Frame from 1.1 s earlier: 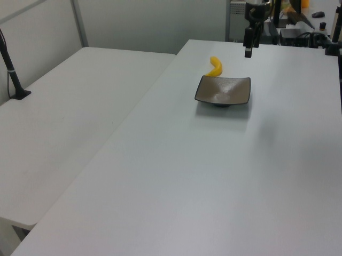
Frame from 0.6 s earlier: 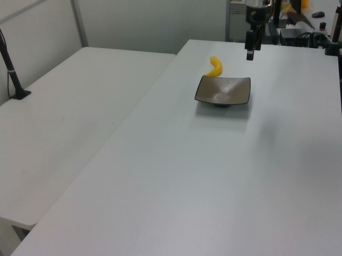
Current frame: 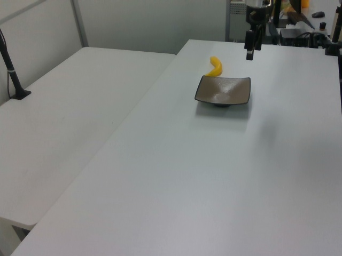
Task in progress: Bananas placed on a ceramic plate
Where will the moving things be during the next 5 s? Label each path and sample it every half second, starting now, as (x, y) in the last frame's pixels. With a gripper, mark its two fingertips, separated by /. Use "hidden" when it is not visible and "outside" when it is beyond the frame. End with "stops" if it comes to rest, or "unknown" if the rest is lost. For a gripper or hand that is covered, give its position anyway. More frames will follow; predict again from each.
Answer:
yellow banana: (216, 67) (216, 67) (216, 67) (216, 67) (216, 67) (216, 67) (216, 67) (214, 60) (215, 49) (221, 57) (226, 77)
gripper: (257, 51)/(250, 60) (249, 45)/(236, 52) (238, 46)/(223, 50) (236, 47)/(219, 48) (230, 57)/(214, 57) (225, 66)/(209, 66) (221, 68)/(213, 68) (218, 60)/(213, 60) (221, 49)/(216, 50) (229, 56)/(223, 57) (232, 74)/(225, 77)

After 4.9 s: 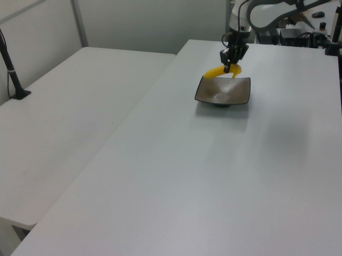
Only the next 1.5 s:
yellow banana: (223, 71) (233, 91) (225, 93) (222, 93)
gripper: (232, 70)/(226, 72) (239, 70)/(225, 76) (249, 64)/(240, 74) (250, 61)/(244, 72)

